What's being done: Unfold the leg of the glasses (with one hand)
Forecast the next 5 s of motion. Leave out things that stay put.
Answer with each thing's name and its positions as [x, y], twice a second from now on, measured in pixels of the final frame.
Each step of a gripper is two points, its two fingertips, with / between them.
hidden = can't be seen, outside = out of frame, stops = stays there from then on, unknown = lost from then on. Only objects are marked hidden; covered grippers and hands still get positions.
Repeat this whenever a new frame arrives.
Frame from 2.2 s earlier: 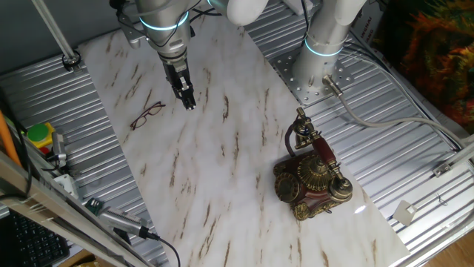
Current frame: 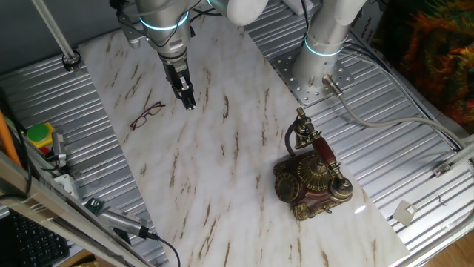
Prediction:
gripper: [190, 109]/[176, 85] [190, 109]/[176, 85] [186, 104]/[180, 95] [184, 99]/[184, 99] [184, 98]/[184, 98] [184, 98]/[184, 98] [184, 98]/[184, 98] [183, 99]/[183, 99] [164, 106]/[164, 106] [143, 115]/[143, 115] [140, 118]/[140, 118]

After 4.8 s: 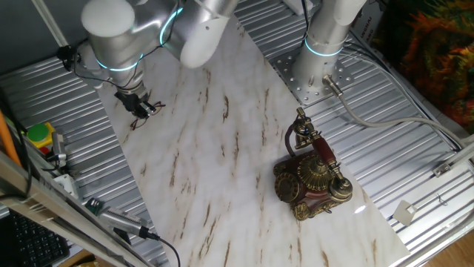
gripper: [140, 118]/[140, 118] [139, 120]/[139, 120] [135, 123]/[135, 123] [135, 125]/[135, 125] [133, 128]/[133, 128] stops

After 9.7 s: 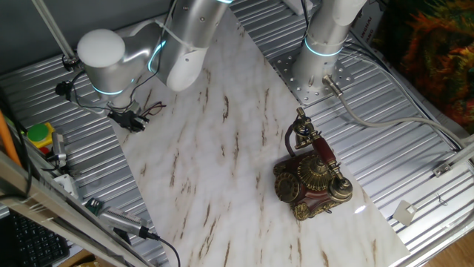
dark red glasses: [148, 116] [148, 115] [149, 114] [149, 113] [150, 112] [151, 110] [153, 109] [156, 107] [159, 105] stops
gripper: [134, 133]/[133, 132] [133, 131]/[132, 130] [132, 129]/[131, 128] [130, 126]/[129, 126] [130, 124]/[129, 123] [130, 121]/[129, 121] [130, 119]/[129, 119] [130, 118]/[129, 117] [131, 115]/[130, 115] [129, 113]/[128, 112] [126, 113]/[125, 113]

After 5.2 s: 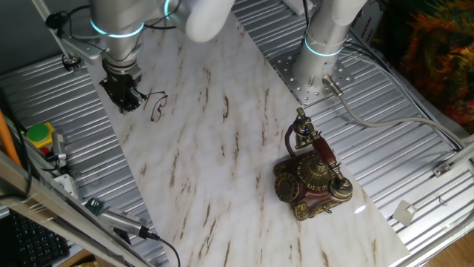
dark red glasses: [156, 105] [153, 109] [150, 113] [148, 116] [145, 119] [142, 121] [141, 122] [141, 123] [141, 123] [140, 124] [146, 128]
gripper: [126, 113]/[125, 112] [124, 114]/[123, 113] [123, 114]/[122, 114] [119, 118]/[118, 117] [116, 120]/[115, 119] stops

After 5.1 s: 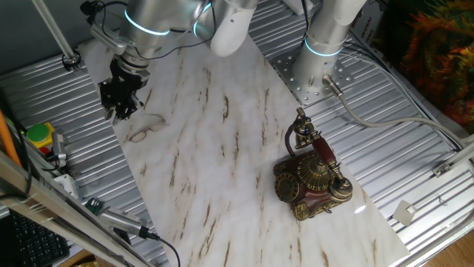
gripper: [113, 122]/[112, 121] [115, 123]/[110, 119] [113, 128]/[108, 124] [114, 131]/[109, 127] [112, 130]/[112, 130] [115, 135]/[112, 130] [120, 128]/[120, 128] [122, 126]/[122, 126] [122, 127]/[122, 127] [126, 135]/[126, 135] [139, 132]/[139, 132]

